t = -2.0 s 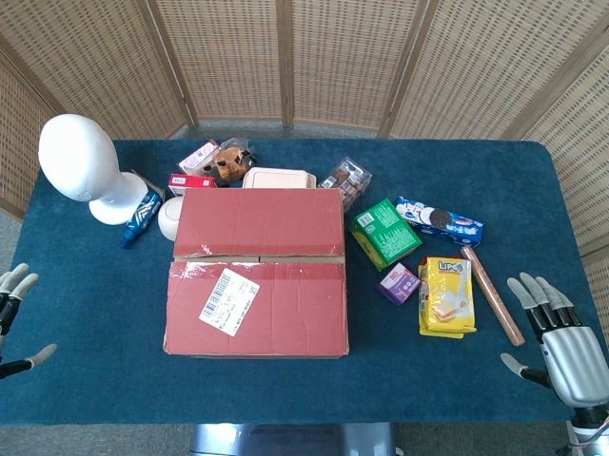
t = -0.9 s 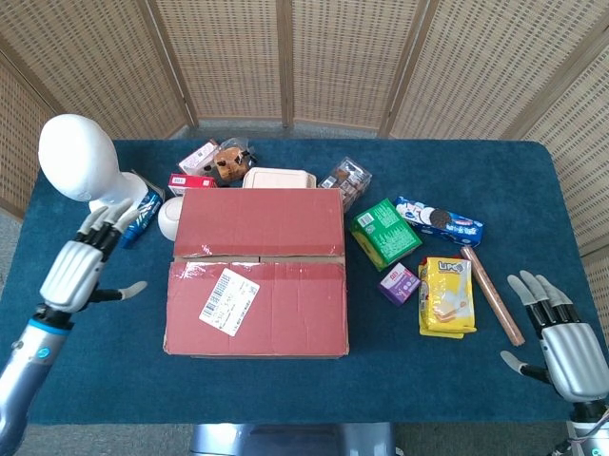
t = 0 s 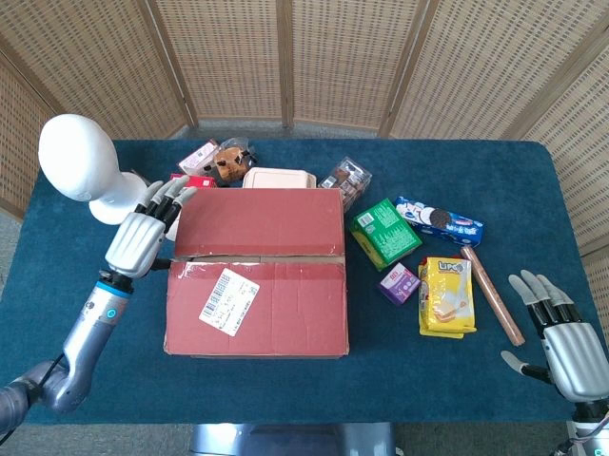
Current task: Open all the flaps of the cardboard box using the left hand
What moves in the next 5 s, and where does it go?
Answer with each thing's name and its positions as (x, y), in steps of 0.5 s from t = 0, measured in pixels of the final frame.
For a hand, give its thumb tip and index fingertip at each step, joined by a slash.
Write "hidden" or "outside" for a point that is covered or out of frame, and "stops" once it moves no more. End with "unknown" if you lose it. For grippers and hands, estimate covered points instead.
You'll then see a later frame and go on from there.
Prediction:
red and brown cardboard box: (257, 273) (257, 273) (258, 258) (258, 244) (258, 247) (258, 249) (258, 249) (258, 249) (258, 249) (257, 263) (257, 283)
left robot hand: (192, 260)/(196, 189) (197, 237)/(192, 163) (207, 177)/(204, 100) (244, 156)/(245, 78) (228, 199)/(240, 122) (200, 256)/(219, 185) (211, 297)/(231, 227) (219, 309)/(241, 235) (191, 335)/(241, 253) (158, 390)/(240, 308) (168, 409)/(245, 328)
right robot hand: (502, 352)/(510, 276) (501, 353)/(509, 276) (502, 351)/(508, 275) (503, 346)/(510, 271) (498, 349)/(503, 274) (490, 354)/(491, 279) (485, 358)/(484, 283) (485, 360)/(484, 285) (482, 362)/(479, 288) stops

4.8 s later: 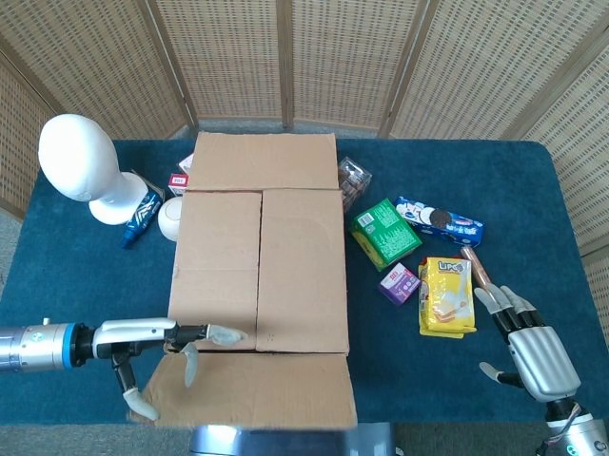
red and brown cardboard box: (256, 283) (258, 282) (258, 281) (258, 280) (258, 280) (258, 280) (259, 280) (275, 279) stops
left robot hand: (157, 417)/(243, 337) (184, 397)/(247, 314) (230, 337)/(270, 273) (250, 312)/(286, 256) (264, 302)/(301, 249) (276, 288)/(312, 232) (315, 262)/(357, 204) (370, 261)/(418, 201) (362, 265)/(409, 207) (296, 281)/(330, 239) (268, 299)/(295, 266)

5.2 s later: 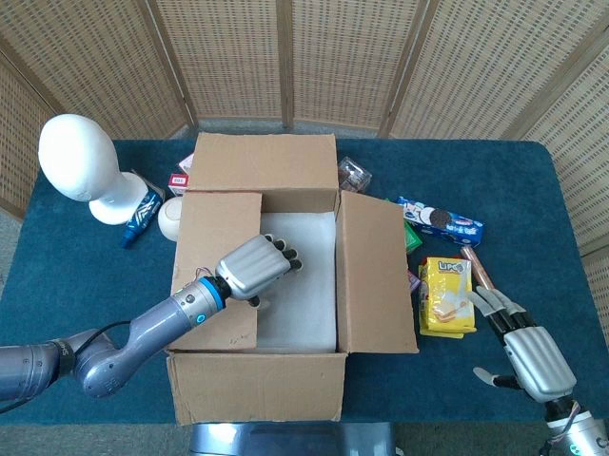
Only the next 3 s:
red and brown cardboard box: (277, 278) (277, 278) (277, 278) (268, 278) (257, 276) (245, 274) (246, 275)
left robot hand: (268, 304)/(297, 271) (265, 307)/(299, 276) (261, 304)/(286, 277) (227, 290)/(251, 259) (171, 274)/(190, 240) (124, 277)/(136, 235) (105, 287)/(115, 229)
right robot hand: (475, 369)/(468, 293) (475, 369)/(469, 293) (475, 369)/(469, 292) (472, 374)/(465, 297) (469, 378)/(461, 301) stops

